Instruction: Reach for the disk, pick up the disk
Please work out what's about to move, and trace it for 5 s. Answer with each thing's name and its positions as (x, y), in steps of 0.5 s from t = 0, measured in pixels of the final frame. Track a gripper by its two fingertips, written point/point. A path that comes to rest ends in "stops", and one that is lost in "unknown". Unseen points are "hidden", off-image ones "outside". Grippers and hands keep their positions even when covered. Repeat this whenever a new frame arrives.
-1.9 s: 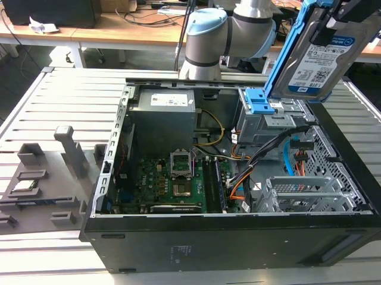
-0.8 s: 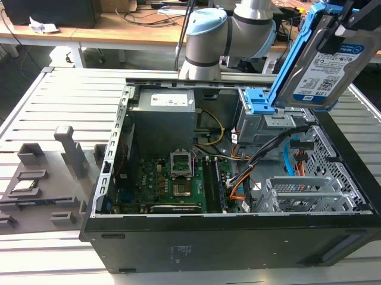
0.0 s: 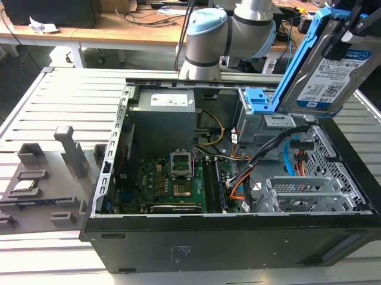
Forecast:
hard disk in blue caddy: (334, 64) (336, 66) (339, 69) (341, 72) (344, 75) (346, 79) (349, 82) (352, 85) (354, 88) (356, 91) (360, 96)
gripper: (326, 39)/(335, 50) (330, 42)/(339, 54) (332, 44)/(341, 57) (335, 47)/(344, 60) (338, 50)/(348, 64) (341, 53)/(351, 67) (344, 56)/(354, 70) (347, 59)/(357, 74) (349, 62)/(360, 77) (352, 64)/(363, 80) (355, 68)/(367, 84)

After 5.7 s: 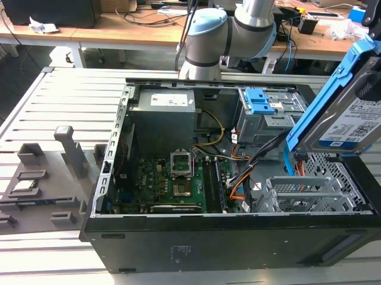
hard disk in blue caddy: (364, 102) (367, 107) (370, 111) (375, 118) (379, 126) (379, 131) (380, 135) (378, 142) (373, 151) (367, 158) (360, 163)
gripper: (361, 74)/(374, 91) (364, 77)/(377, 94) (368, 81)/outside (373, 86)/outside outside outside outside (378, 109)/outside (369, 121)/outside (361, 132)/(374, 153) (354, 139)/(366, 159)

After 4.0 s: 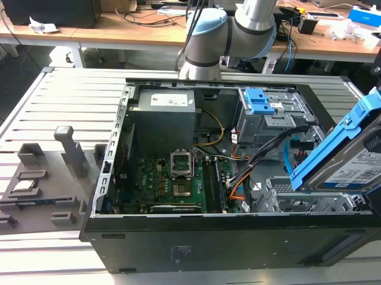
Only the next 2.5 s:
hard disk in blue caddy: (373, 151) (367, 158) (360, 163) (352, 159) (346, 154) (341, 150)
gripper: (369, 121)/outside (361, 132)/(374, 153) (354, 139)/(366, 159) (345, 136)/(356, 155) (339, 132)/(349, 150) (334, 127)/(343, 144)

